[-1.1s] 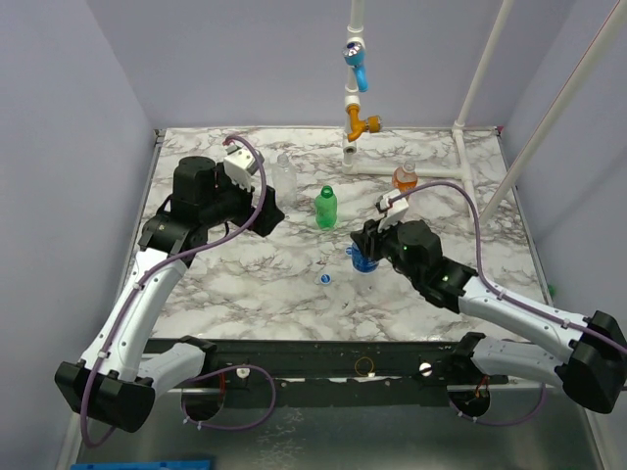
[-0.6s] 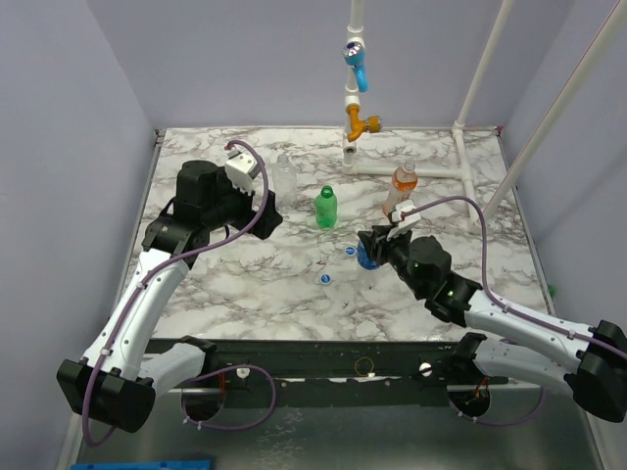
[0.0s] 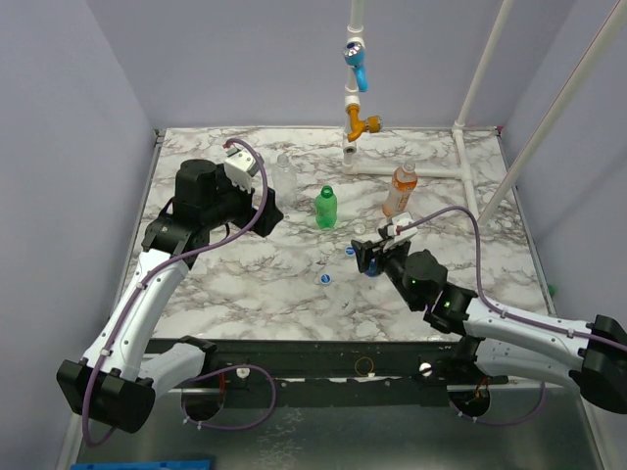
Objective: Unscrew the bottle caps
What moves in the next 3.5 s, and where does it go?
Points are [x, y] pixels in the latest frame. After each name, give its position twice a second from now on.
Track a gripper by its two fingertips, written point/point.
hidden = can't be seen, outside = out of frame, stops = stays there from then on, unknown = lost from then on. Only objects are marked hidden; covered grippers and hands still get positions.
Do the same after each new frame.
robot's left gripper: [253, 198]/[283, 214] [253, 197]/[283, 213] [251, 197]/[281, 211] [205, 187]/[236, 190] [206, 228]/[235, 228] [206, 228]/[235, 228] [203, 230]/[231, 229] [204, 216]/[234, 214]
robot's right gripper: [353, 239]/[378, 229] [352, 236]/[386, 222] [353, 221]/[390, 207] [413, 178]/[451, 184] [448, 195]/[479, 211] [451, 209]/[483, 222] stops

